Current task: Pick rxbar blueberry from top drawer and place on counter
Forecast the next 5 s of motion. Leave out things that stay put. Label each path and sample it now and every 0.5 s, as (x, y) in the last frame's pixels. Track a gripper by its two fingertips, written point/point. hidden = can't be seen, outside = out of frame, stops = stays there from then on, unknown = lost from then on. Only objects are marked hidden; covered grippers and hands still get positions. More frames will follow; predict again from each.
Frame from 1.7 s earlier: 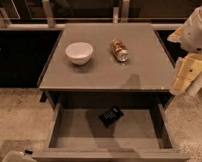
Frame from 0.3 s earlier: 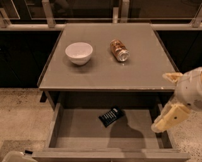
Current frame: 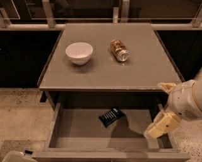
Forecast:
robot gripper with yellow fingers: (146, 136)/(158, 85) (144, 139)/(158, 88) (139, 141)/(155, 95) (133, 142)/(152, 101) (133, 143)/(153, 101) (126, 145)/(146, 104) (122, 145)/(142, 106) (118, 142)/(138, 107) (111, 139)/(131, 106) (105, 139)/(126, 107) (99, 141)/(120, 109)

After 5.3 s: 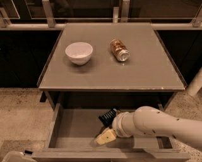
robot gripper with yellow fingers: (96, 142)/(117, 110) (93, 140)/(114, 109) (94, 139)/(115, 109) (95, 136)/(117, 107) (98, 130)/(120, 104) (99, 132)/(122, 106) (101, 131)/(122, 108) (101, 131)/(121, 108) (101, 130)/(121, 108) (102, 129)/(120, 108) (104, 124)/(116, 110)

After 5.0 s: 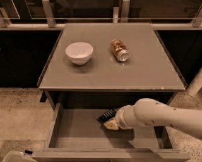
dark blue snack bar: (110, 116) (111, 116) (112, 115) (114, 114) (116, 111) (118, 109) (120, 104) (119, 98) (114, 88) (114, 80) (114, 73)
robot gripper with yellow fingers: (104, 124)/(116, 110) (106, 124)/(117, 109) (107, 124)/(118, 109) (109, 123)/(119, 108) (111, 121)/(122, 105) (113, 119)/(125, 102) (115, 116)/(127, 97) (112, 110)/(125, 90) (107, 100)/(120, 80) (107, 92)/(120, 73) (108, 83)/(121, 66)

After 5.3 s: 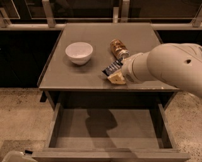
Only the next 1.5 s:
dark blue snack bar: (114, 68) (113, 69) (113, 74) (114, 78)
robot gripper with yellow fingers: (108, 78)/(121, 62) (107, 79)/(120, 63) (104, 85)/(125, 58) (103, 91)/(130, 54)

